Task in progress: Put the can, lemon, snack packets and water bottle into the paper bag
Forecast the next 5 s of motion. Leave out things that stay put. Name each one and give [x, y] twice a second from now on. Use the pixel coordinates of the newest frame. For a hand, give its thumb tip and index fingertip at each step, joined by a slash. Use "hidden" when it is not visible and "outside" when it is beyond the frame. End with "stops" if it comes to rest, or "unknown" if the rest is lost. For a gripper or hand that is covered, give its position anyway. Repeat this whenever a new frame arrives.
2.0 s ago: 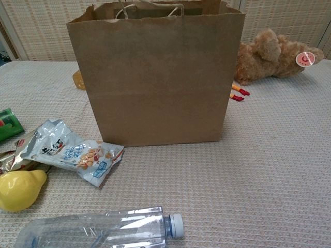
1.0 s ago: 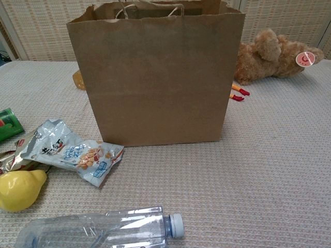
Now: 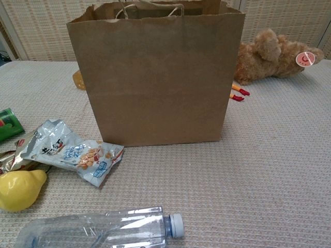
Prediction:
green can: [6, 126] [6, 126] [6, 126] [4, 119] [1, 109] hidden [2, 23] hidden hidden [173, 4] [183, 3]

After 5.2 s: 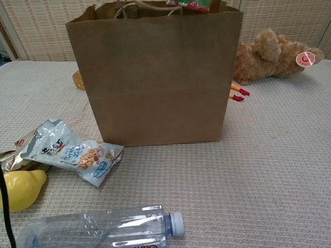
green can: [190, 3] [198, 2] [183, 5] [164, 10] hidden hidden hidden hidden hidden hidden hidden
left robot hand: outside outside outside outside outside outside outside [0, 168]/[9, 115] [0, 187]/[13, 133] [0, 202]/[26, 148] [0, 207]/[31, 152]

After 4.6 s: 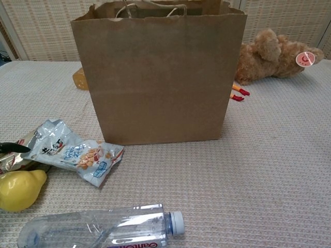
yellow lemon: [19, 190] [19, 190] [19, 190] [19, 190] [18, 189] [11, 177] [1, 126] [16, 28] [92, 2] [141, 3] hidden
left robot hand: [0, 205]/[29, 150] [0, 208]/[32, 152] [0, 215]/[38, 158] [6, 220]/[48, 164] [22, 212]/[53, 172] [21, 189]/[37, 175] [0, 132]/[8, 123] [28, 24]/[38, 21] outside [163, 0]/[168, 0] [160, 3]/[158, 6]

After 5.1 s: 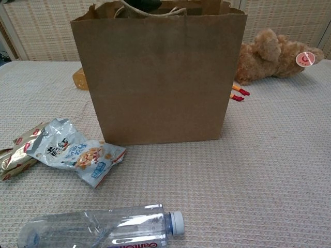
gold snack packet with red logos: [22, 152] [22, 152] [22, 152] [22, 152] [22, 152] [22, 152] [21, 153] [15, 154] [13, 90] [19, 5] [120, 1]
left robot hand: [159, 4]/[155, 8] outside outside outside [7, 162]/[22, 117] [16, 174]/[39, 133] [22, 173]/[40, 137] [10, 148]/[21, 141] outside outside outside

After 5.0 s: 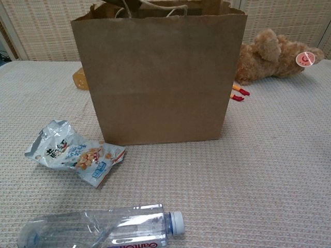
gold snack packet with red logos: [120, 1] [153, 5] hidden hidden hidden hidden hidden hidden hidden hidden hidden
light blue peanut packet: [74, 153] [74, 153] [74, 153] [74, 153] [74, 153] [74, 153] [74, 153] [74, 153] [74, 153] [74, 153] [67, 156]
left robot hand: outside outside outside outside outside outside [13, 174]/[61, 128] [41, 176]/[84, 136] [52, 173]/[92, 138] [60, 170]/[97, 139] [62, 160]/[85, 147]

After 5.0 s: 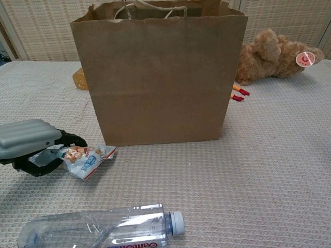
light blue peanut packet: [67, 156] [22, 119] [2, 12] [3, 2] hidden [140, 8] hidden hidden hidden hidden hidden
left robot hand: [62, 160]/[85, 147] [13, 116]/[31, 104] outside outside outside outside [163, 3]/[150, 14] outside outside outside outside
right robot hand: outside outside outside [330, 114]/[328, 78] [330, 115]/[329, 80] [330, 118]/[328, 82] [330, 118]/[326, 83] [330, 119]/[327, 83] [330, 120]/[325, 85] [330, 119]/[324, 83] [330, 116]/[324, 81]

